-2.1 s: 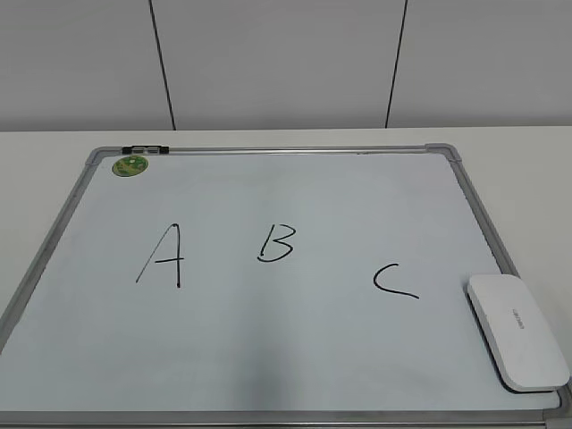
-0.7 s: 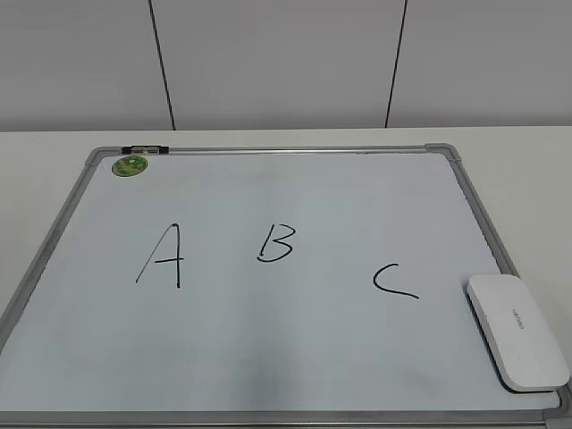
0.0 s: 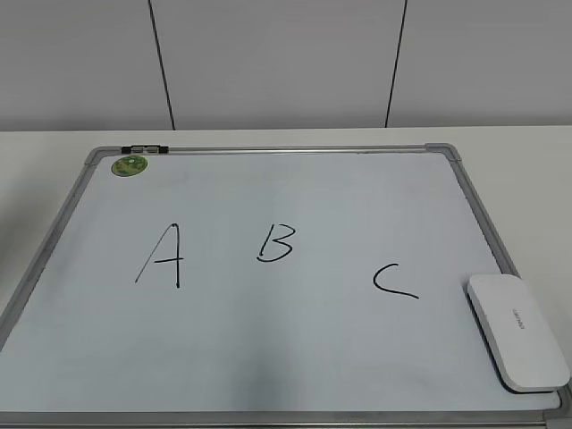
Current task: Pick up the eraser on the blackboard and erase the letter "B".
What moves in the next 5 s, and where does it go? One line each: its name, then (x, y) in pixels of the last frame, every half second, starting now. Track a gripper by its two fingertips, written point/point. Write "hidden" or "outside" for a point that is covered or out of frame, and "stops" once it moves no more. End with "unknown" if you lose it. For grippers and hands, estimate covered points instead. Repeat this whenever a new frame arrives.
robot's left gripper: outside/(20, 145) (21, 170)/(62, 169) (28, 203)/(66, 204) (43, 214)/(77, 216) (56, 229)/(87, 232) (55, 232)/(85, 234) (68, 235)/(89, 236) (83, 237)/(85, 237) stops
robot's right gripper: outside outside outside outside outside outside outside outside outside outside (540, 299)/outside

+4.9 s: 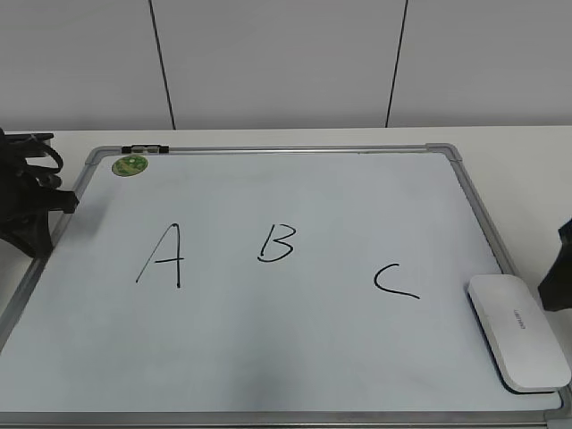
white whiteboard eraser: (517, 332) (517, 332) (517, 332) (517, 332) (517, 332) (517, 332) (517, 328) (517, 323) (517, 319) (429, 251) (393, 241)
robot's right gripper: (549, 302)/outside (515, 318)/outside (492, 323)/(550, 321) (498, 318)/(566, 321) (488, 320)/(554, 323) (483, 329)/(546, 330) (481, 329)/(540, 329) (485, 332)/(533, 331) (483, 323)/(532, 324) (395, 251)/(436, 243) (337, 214)/(374, 207)

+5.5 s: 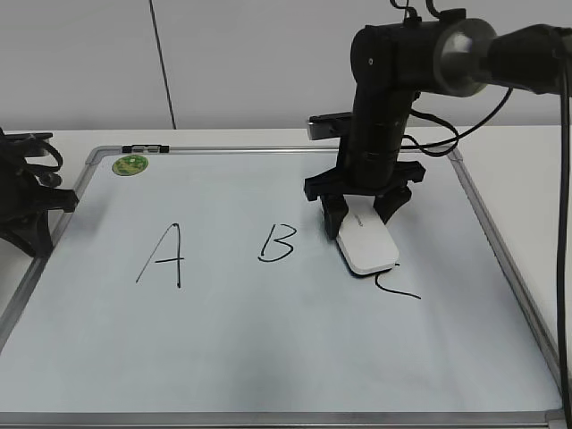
white whiteboard eraser: (361, 234) (333, 222) (315, 233) (298, 243) (273, 257) (251, 268) (263, 252) (299, 235) (358, 198) (455, 199) (480, 216)
robot's right gripper: (334, 235)/(370, 228) (300, 227)/(336, 220) (286, 247)/(320, 237) (280, 254)/(314, 243) (239, 274)/(274, 258) (218, 283)/(255, 267) (241, 261)/(278, 253) (280, 240)/(315, 232) (331, 205)/(366, 197) (431, 191)/(471, 189) (453, 220)/(493, 218)

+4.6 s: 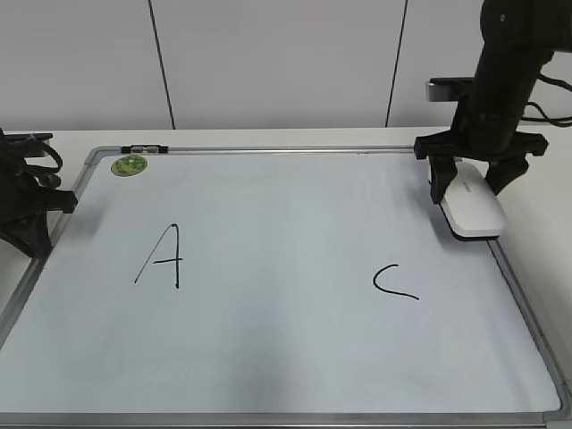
white whiteboard eraser: (467, 199) (481, 218) (475, 221) (470, 224) (467, 229) stops
robot's left gripper: (84, 239)/(86, 239) (84, 239)/(86, 239) (85, 239)/(87, 239) (85, 239)/(87, 239) (85, 239)/(87, 239) (82, 235)/(94, 235) (40, 176)/(86, 175) outside/(18, 74) outside outside outside
robot's right gripper: (437, 200)/(477, 198) (454, 221)/(493, 220) (451, 221)/(491, 220) (443, 229)/(482, 229) (439, 235)/(485, 234) (442, 182)/(492, 181) (464, 127)/(515, 128) (517, 123)/outside (541, 139)/outside outside outside

